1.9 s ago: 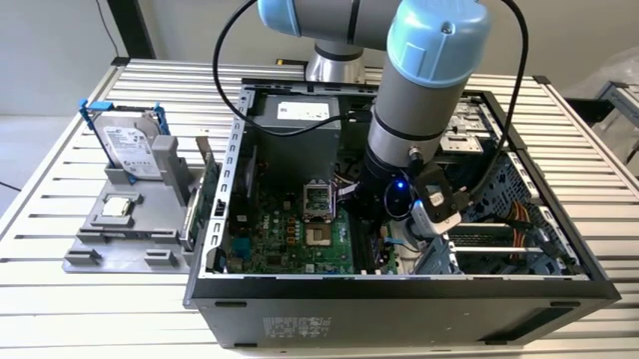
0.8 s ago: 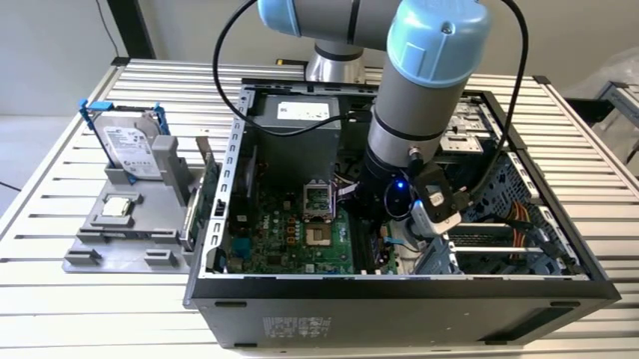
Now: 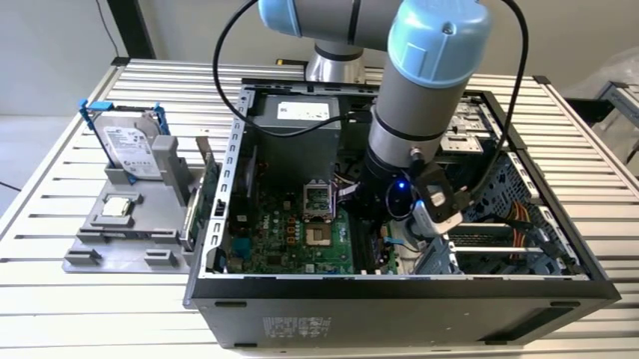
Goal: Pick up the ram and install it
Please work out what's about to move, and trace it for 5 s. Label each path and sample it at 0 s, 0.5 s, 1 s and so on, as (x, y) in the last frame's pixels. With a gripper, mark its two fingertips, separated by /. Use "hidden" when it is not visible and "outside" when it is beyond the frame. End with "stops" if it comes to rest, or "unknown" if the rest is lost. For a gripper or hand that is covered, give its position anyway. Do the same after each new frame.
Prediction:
gripper: (372, 229)/(372, 229) (372, 230)/(372, 230) (372, 231)/(372, 231) (372, 231)/(372, 231) (400, 226)/(346, 227) (402, 223)/(347, 224) (405, 218)/(348, 218) (375, 223)/(375, 223) (375, 222)/(375, 222) (378, 214)/(378, 214) (379, 209)/(379, 209)

